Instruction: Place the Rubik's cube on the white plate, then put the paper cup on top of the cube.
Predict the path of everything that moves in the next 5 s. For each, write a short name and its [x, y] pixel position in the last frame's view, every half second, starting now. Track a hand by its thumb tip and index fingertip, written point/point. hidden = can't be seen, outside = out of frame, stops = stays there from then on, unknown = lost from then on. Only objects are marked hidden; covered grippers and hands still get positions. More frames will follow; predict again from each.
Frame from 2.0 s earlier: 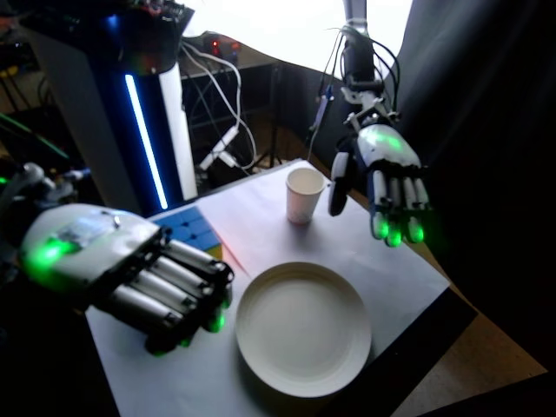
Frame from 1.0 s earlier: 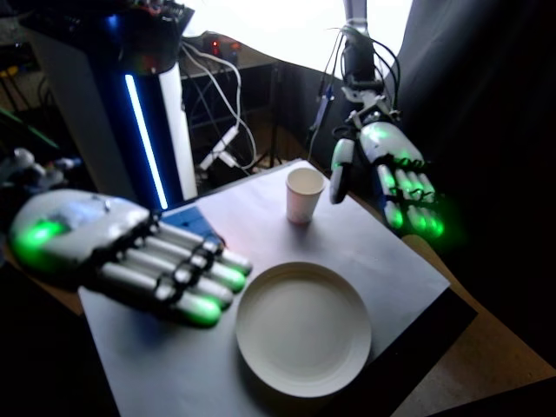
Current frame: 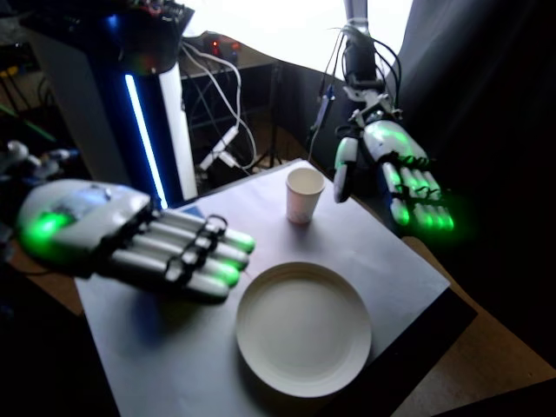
Rubik's cube: [184, 252] [184, 252] [184, 252] [184, 252] [184, 252] [178, 249] [175, 250] [219, 258] [278, 278] [301, 304] [314, 317]
left robot hand: [168, 231]/[254, 245] [157, 204]/[231, 202] [155, 213]/[228, 211] [160, 228]/[235, 235] [160, 230]/[236, 235] [158, 229]/[231, 232] [156, 226]/[229, 227] [198, 226]/[275, 221] [259, 244]/[332, 249] [285, 270]/[354, 271] [289, 275]/[370, 301]
right robot hand: [340, 201]/[404, 223] [341, 200]/[406, 222] [344, 201]/[408, 222] [345, 201]/[410, 222] [346, 202]/[409, 222] [346, 203]/[409, 222] [345, 203]/[407, 225] [347, 204]/[408, 223] [348, 203]/[415, 223] stops

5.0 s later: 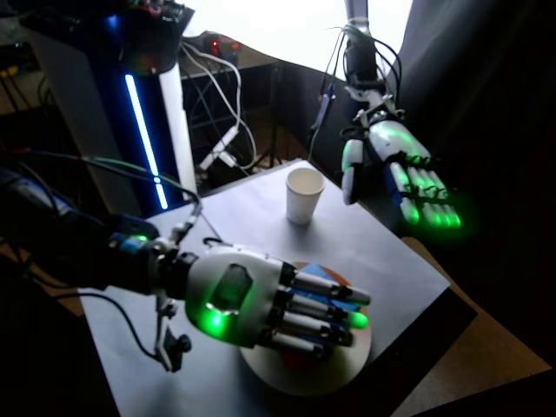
left robot hand: [289, 275]/[370, 301] [287, 260]/[364, 285] [262, 247]/[336, 271] [240, 261]/[307, 288] [229, 269]/[293, 301] [209, 258]/[267, 288] [186, 243]/[236, 270] [167, 231]/[213, 256] [169, 232]/[217, 259] stops
right robot hand: [349, 203]/[414, 222] [348, 203]/[413, 222] [348, 201]/[412, 221] [350, 201]/[415, 219] [351, 201]/[417, 219] [335, 184]/[397, 202] [315, 163]/[371, 180] [297, 148]/[342, 165] [286, 157]/[307, 180] [286, 172]/[293, 200] [290, 180]/[285, 203]

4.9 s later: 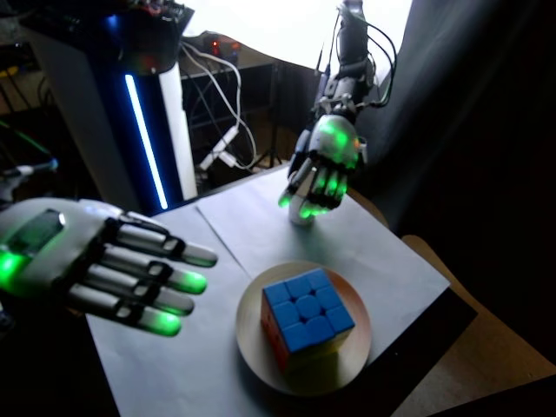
white paper cup: [305, 198] [302, 194] [315, 197] [328, 200] [334, 200] [341, 201] [341, 222] [333, 243] [325, 256] [331, 264] [332, 266]
left robot hand: [169, 233]/[217, 259] [169, 233]/[218, 258] [171, 234]/[220, 260] [174, 235]/[222, 262] [175, 237]/[223, 263] [177, 238]/[225, 265] [178, 240]/[226, 268] [179, 242]/[226, 271] [179, 243]/[226, 271] [178, 245]/[226, 270] [176, 247]/[223, 276]
right robot hand: [290, 180]/[282, 205] [289, 179]/[295, 194] [300, 180]/[311, 187] [310, 181]/[323, 183] [313, 181]/[329, 178] [316, 181]/[336, 173] [310, 205]/[331, 208] [298, 230]/[318, 243] [290, 239]/[310, 257] [293, 243]/[311, 278] [280, 219]/[320, 259]

